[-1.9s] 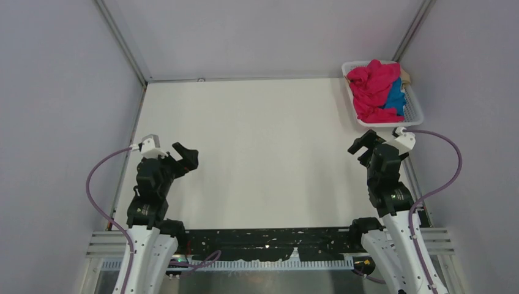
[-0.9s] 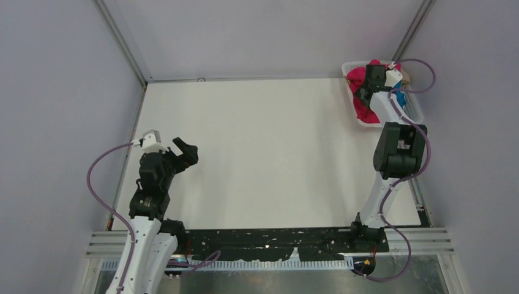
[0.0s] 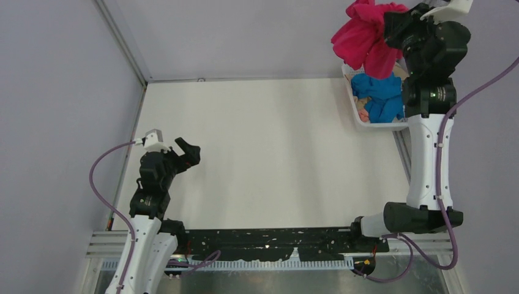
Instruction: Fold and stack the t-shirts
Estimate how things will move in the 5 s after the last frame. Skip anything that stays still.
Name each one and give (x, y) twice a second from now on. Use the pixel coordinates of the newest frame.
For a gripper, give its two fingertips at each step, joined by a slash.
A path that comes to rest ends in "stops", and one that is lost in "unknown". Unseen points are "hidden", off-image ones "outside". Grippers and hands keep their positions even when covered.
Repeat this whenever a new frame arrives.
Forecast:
red t-shirt: (369, 38) (286, 81) (285, 130) (285, 158) (286, 158) (286, 158) (282, 157) (278, 156) (277, 153) (261, 134) (261, 164)
robot's left gripper: (178, 156)/(198, 147) (179, 156)/(199, 147) (182, 160)/(202, 150) (224, 150)/(244, 145) (245, 159)/(260, 157) (256, 159)/(257, 159) (231, 150)/(232, 150) (220, 153)/(220, 153) (213, 142)/(213, 142) (157, 105)/(157, 105) (131, 119)/(132, 119)
robot's right gripper: (387, 14)/(390, 15) (301, 53)/(304, 53) (286, 151)/(305, 148) (313, 150)/(337, 152) (321, 161)/(344, 164) (316, 162)/(338, 164) (308, 171)/(330, 174) (303, 171)/(318, 175) (314, 154)/(315, 154) (341, 96)/(342, 96) (368, 111)/(369, 110)

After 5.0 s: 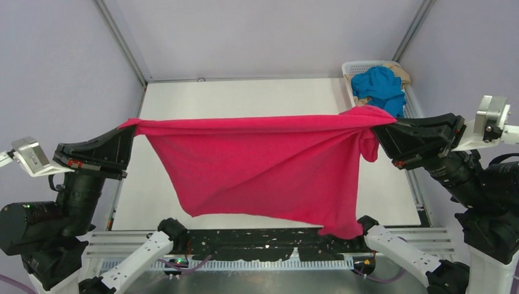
red t-shirt: (262, 168) (259, 151) (257, 143) (257, 143) (257, 144) (259, 147) (260, 149) stops
robot's left gripper: (133, 118)/(133, 119) (190, 91)/(191, 91) (185, 112)/(208, 106) (185, 149)/(208, 139) (198, 176)/(219, 166) (196, 184)/(216, 173) (192, 189)/(213, 178) (192, 190)/(212, 178) (189, 194)/(210, 182) (187, 194)/(208, 182) (178, 200)/(196, 184)
robot's right gripper: (366, 110)/(366, 109) (311, 92)/(315, 92) (287, 110)/(308, 110) (303, 127)/(324, 131) (290, 181)/(310, 184) (288, 209)/(308, 210) (300, 166)/(322, 172) (306, 150)/(325, 158) (313, 149)/(330, 160) (319, 157)/(337, 169) (320, 156)/(341, 164)

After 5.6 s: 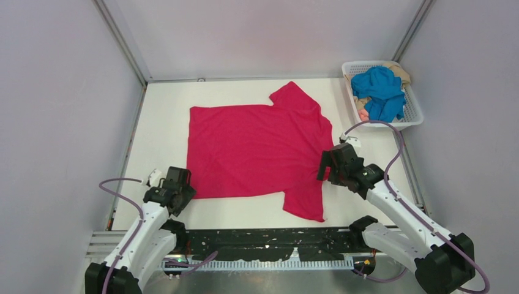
robot's left gripper: (180, 207)/(190, 195) (182, 203)/(188, 194) (186, 195)/(187, 194) (186, 196)/(186, 196) (182, 202)/(183, 201) (183, 197)/(184, 196) (183, 177)/(183, 176) (183, 165)/(183, 164) (182, 158)/(182, 157) (185, 155)/(185, 154) (175, 159)/(190, 141)
robot's right gripper: (320, 174)/(344, 179) (321, 175)/(345, 179) (308, 197)/(330, 194) (310, 220)/(314, 219) (312, 238)/(313, 238) (309, 209)/(310, 209) (308, 162)/(309, 162) (310, 146)/(311, 145) (314, 144)/(315, 144) (309, 132)/(311, 131) (302, 120)/(317, 105)

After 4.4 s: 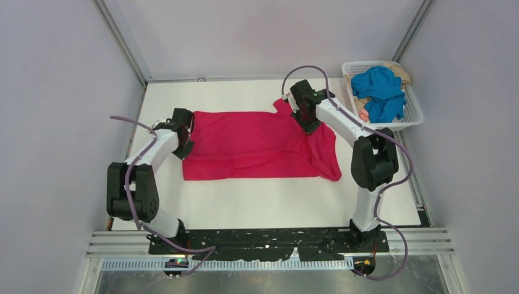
red t-shirt: (263, 143) (263, 143) (263, 143) (263, 143) (263, 142) (263, 142) (264, 142) (265, 149) (266, 163) (267, 173) (267, 173)
robot's left gripper: (184, 156)/(185, 155) (176, 160)/(190, 144) (193, 161)/(210, 145) (199, 167)/(216, 153) (197, 168)/(215, 154) (196, 166)/(214, 153) (197, 168)/(214, 154) (197, 172)/(215, 158) (194, 193)/(212, 178) (186, 193)/(205, 178) (182, 130)/(202, 117)
robot's right gripper: (310, 133)/(312, 132) (304, 123)/(315, 111) (285, 137)/(305, 135) (280, 149)/(298, 153) (271, 132)/(288, 137) (281, 130)/(300, 134) (307, 161)/(328, 166) (310, 166)/(330, 172) (311, 194)/(331, 200) (314, 188)/(335, 193) (307, 109)/(330, 112)

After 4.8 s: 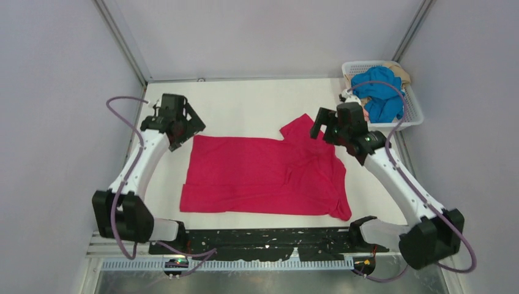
robot's left gripper: (181, 144)/(201, 129) (182, 132)/(201, 120) (188, 136)/(204, 127) (190, 140)/(205, 129) (200, 143)/(209, 129) (195, 137)/(203, 126) (196, 140)/(204, 130) (196, 140)/(203, 130) (196, 138)/(203, 129) (200, 133)/(207, 124) (205, 134)/(208, 131)
robot's right gripper: (311, 131)/(334, 136) (296, 95)/(316, 96) (293, 106)/(313, 108) (296, 112)/(315, 113) (297, 116)/(315, 117) (297, 117)/(315, 117) (297, 118)/(315, 118) (305, 119)/(306, 119) (313, 107)/(314, 107) (316, 109)/(317, 109) (316, 112)/(316, 112)

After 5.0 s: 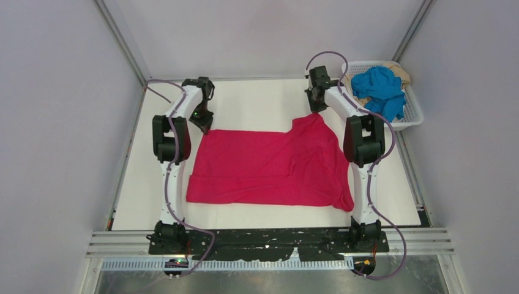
red t-shirt: (271, 166) (271, 166) (271, 169) (271, 172) (271, 176) (271, 177) (270, 178) (270, 179) (270, 179) (270, 178) (264, 172)
robot's left gripper: (206, 133)/(207, 132) (206, 134)/(206, 133) (202, 139)/(202, 139) (200, 147)/(201, 147) (198, 153)/(199, 153) (198, 158)/(198, 158) (198, 165)/(199, 165) (182, 184)/(197, 177) (199, 170)/(220, 160) (213, 173)/(233, 164) (218, 194)/(240, 185)
robot's right gripper: (316, 111)/(316, 111) (317, 114)/(318, 114) (315, 122)/(316, 122) (321, 127)/(321, 127) (324, 136)/(325, 136) (327, 144)/(328, 144) (329, 155)/(330, 155) (320, 187)/(338, 190) (300, 164)/(322, 166) (304, 173)/(324, 180) (289, 125)/(306, 135)

